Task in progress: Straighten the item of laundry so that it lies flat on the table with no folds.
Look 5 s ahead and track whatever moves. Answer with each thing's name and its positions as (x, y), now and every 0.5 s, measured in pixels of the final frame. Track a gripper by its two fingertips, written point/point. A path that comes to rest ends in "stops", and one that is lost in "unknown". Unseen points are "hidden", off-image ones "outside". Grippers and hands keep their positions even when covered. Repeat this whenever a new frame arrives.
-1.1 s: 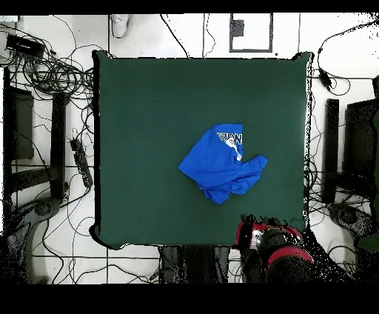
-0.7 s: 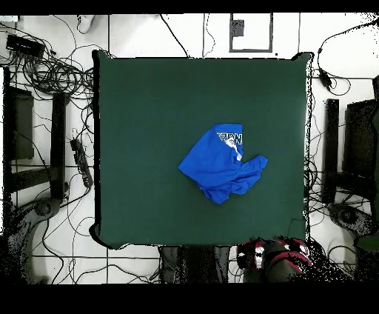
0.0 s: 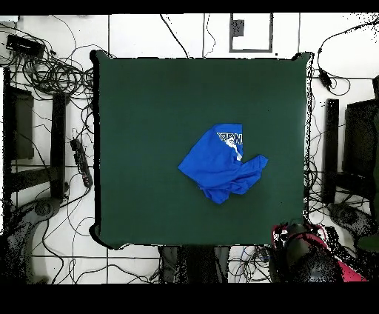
gripper: (290, 223)/(305, 222) (275, 224)/(288, 222) (256, 228)/(267, 226) (247, 230)/(258, 228) (244, 227)/(255, 225) (237, 217)/(247, 214) (231, 209)/(242, 206) (232, 199)/(243, 195) (230, 196)/(241, 192) (228, 190)/(238, 187) (226, 189)/(237, 186)

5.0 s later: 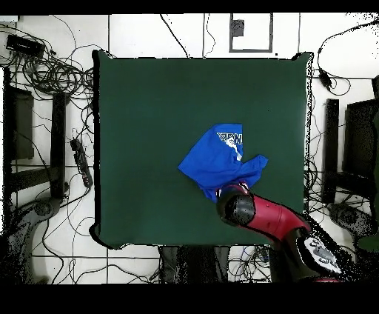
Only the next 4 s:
blue printed T-shirt: (221, 165) (221, 165) (221, 166) (221, 166) (221, 167) (221, 168) (220, 172) (216, 187) (209, 206)
gripper: (226, 189)/(237, 186) (223, 192)/(233, 188) (223, 191)/(231, 189) (225, 191)/(226, 190) (225, 191)/(226, 191) (226, 192)/(227, 192) (223, 198)/(224, 199) (211, 217)/(212, 217) (197, 237)/(198, 238)

